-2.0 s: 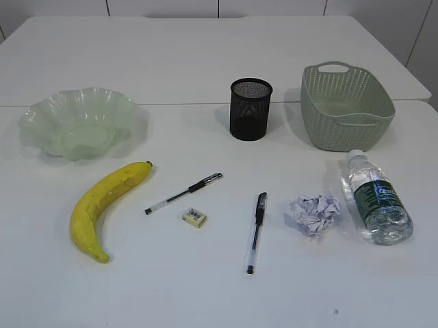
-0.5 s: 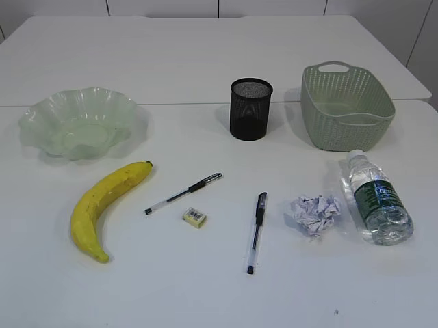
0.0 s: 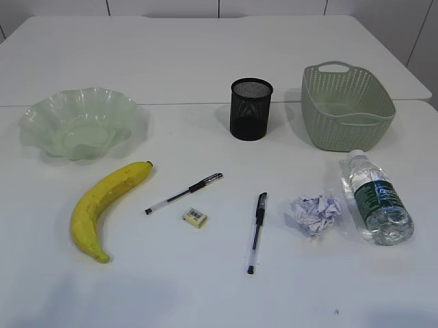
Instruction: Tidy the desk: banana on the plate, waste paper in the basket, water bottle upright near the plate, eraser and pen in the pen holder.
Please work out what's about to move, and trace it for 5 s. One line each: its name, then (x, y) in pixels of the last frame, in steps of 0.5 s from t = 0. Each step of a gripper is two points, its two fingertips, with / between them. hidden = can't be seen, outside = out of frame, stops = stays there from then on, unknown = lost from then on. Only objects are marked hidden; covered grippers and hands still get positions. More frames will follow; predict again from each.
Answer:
robot's left gripper: outside outside outside outside outside/(35, 122) (54, 141)/(94, 158) (76, 169)/(112, 185) (84, 181)/(118, 198) (72, 185)/(106, 197) (83, 197)/(116, 206) (87, 194)/(119, 204)

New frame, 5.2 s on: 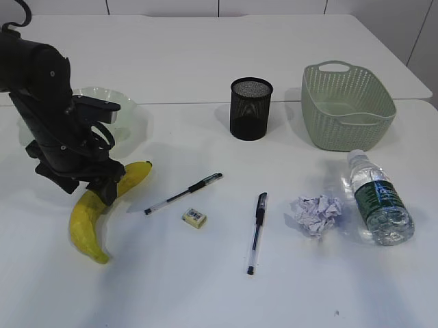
yellow banana: (101, 204) (101, 204) (101, 204) (101, 204) (100, 208) (101, 203) (115, 140) (107, 93) (70, 85) (62, 96) (68, 110)
robot's left gripper: (87, 194)/(120, 204) (89, 203)/(120, 213) (91, 203)/(118, 212) (94, 204)/(116, 211) (95, 214)/(112, 222) (98, 207)/(112, 214) (119, 149)/(134, 153) (103, 100)/(118, 105) (52, 85)/(68, 87) (52, 112)/(68, 112) (62, 124)/(77, 124)

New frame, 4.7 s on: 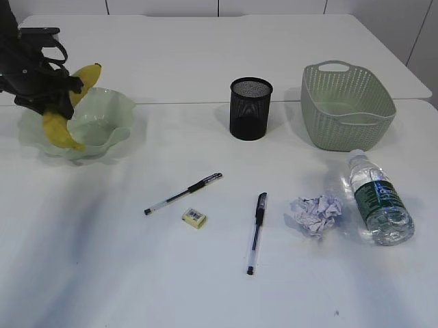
yellow banana: (68, 107) (69, 112) (67, 115) (64, 112) (68, 107) (62, 100) (48, 96) (47, 103) (45, 108) (42, 109) (46, 113)
pale green wavy plate: (77, 124) (68, 122) (59, 121) (53, 122) (49, 124) stops
robot's left gripper: (59, 118)/(74, 118) (63, 124)/(78, 124) (56, 126)/(71, 126) (56, 124)/(71, 124) (60, 120)/(75, 119) (59, 108)/(74, 106) (37, 108)/(53, 105) (38, 119)/(54, 116) (34, 123)/(49, 119) stops

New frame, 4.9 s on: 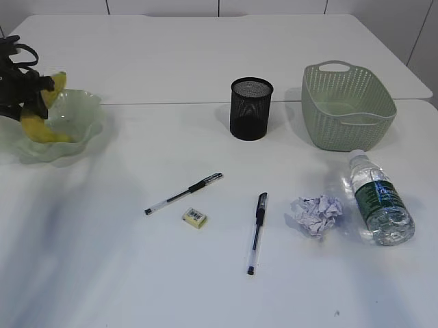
yellow banana: (42, 111) (55, 121) stops
robot's left gripper: (31, 122)/(48, 119) (33, 127)/(50, 124) (33, 116)/(50, 112) (20, 60)/(37, 56) (19, 67)/(37, 63) (20, 74)/(38, 70) outside/(3, 21) outside stops
robot's right gripper: outside outside outside (401, 143)/(428, 150) (353, 159)/(388, 170) (327, 173)/(362, 182) (328, 164)/(362, 171) (328, 160)/(361, 167) (321, 191)/(353, 197) (318, 201)/(349, 206) (308, 201)/(338, 208)

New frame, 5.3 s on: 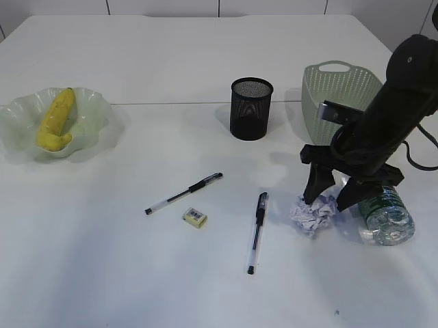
crumpled paper ball: (313, 213) (313, 213) (317, 214) (316, 212) (318, 215) (314, 213) (323, 216) (309, 157) (304, 106) (326, 83) (351, 68)
robot's right gripper: (306, 201)/(335, 208) (312, 203)/(330, 207) (317, 208)/(337, 211) (311, 202)/(337, 207) (307, 208)/(335, 214) (306, 206)/(328, 212) (327, 215)/(329, 215) (319, 176)/(320, 177) (304, 91)/(306, 92) (331, 49)/(333, 49) (360, 59)/(361, 59)

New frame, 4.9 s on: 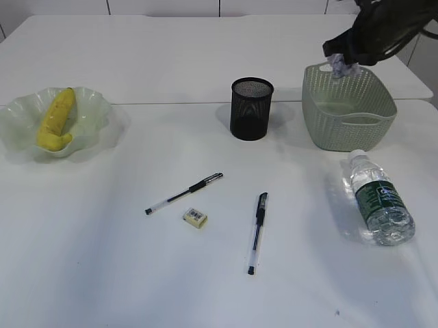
crumpled paper ball: (344, 66) (358, 79) (352, 100) (349, 114) stops
robot's right gripper: (350, 61)/(351, 61) (362, 79)/(363, 79) (352, 94)/(363, 92) (358, 82)/(376, 80) (386, 53)/(406, 50) outside (424, 47)/outside (412, 63)/(436, 64) (379, 91)/(421, 95) (364, 127)/(403, 131) (352, 154)/(389, 158)

